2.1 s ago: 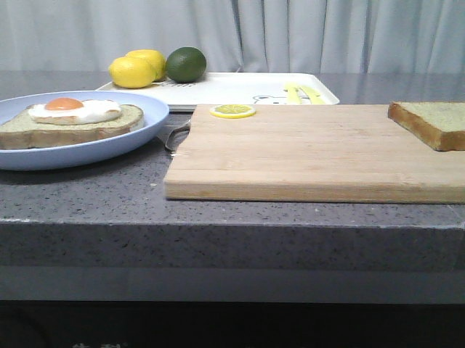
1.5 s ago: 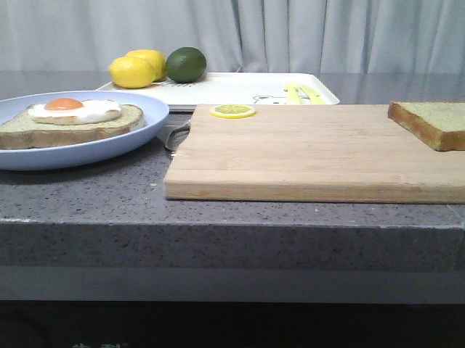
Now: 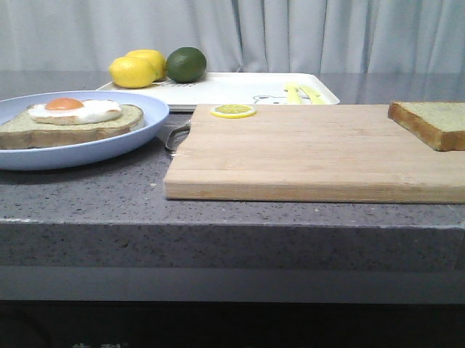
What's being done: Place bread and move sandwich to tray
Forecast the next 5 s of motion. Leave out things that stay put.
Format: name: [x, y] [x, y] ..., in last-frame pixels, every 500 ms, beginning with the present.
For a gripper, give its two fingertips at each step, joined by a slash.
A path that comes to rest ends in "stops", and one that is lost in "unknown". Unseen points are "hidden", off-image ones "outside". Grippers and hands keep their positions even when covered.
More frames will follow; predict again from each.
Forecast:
plain bread slice: [438, 125] [438, 125] [438, 125] [438, 125] [438, 125] [438, 125] [438, 125] [438, 125] [436, 114] [434, 61] [306, 3]

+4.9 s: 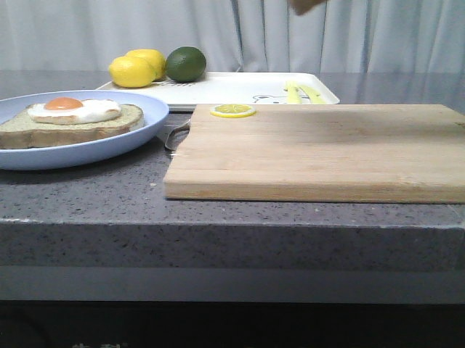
plain bread slice: [306, 3] hidden [31, 11] [42, 40] [54, 70] [63, 93] [66, 94] stops
robot's right gripper: outside outside outside [115, 48]/[120, 58] [113, 55]/[122, 74] [139, 60]/[157, 85] outside outside outside outside outside

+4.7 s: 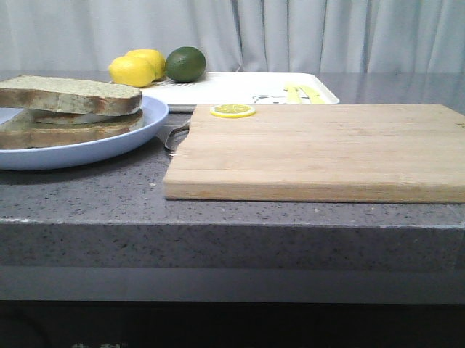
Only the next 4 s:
plain bread slice: [68, 95] [68, 95] [68, 95] [69, 94] [76, 81] [100, 39] [137, 45] [173, 52] [180, 62]
blue plate: [70, 131] [70, 131] [70, 131] [71, 131] [77, 119] [97, 76] [134, 77] [171, 78] [174, 86]
bread slice with fried egg: [70, 125] [70, 125] [70, 125] [70, 124] [77, 113] [101, 72] [139, 73] [176, 73] [179, 80]
robot's left gripper: outside outside outside outside outside [24, 45]/[26, 43] [98, 53]/[99, 51] [110, 79]/[112, 77] [108, 79]/[120, 65]

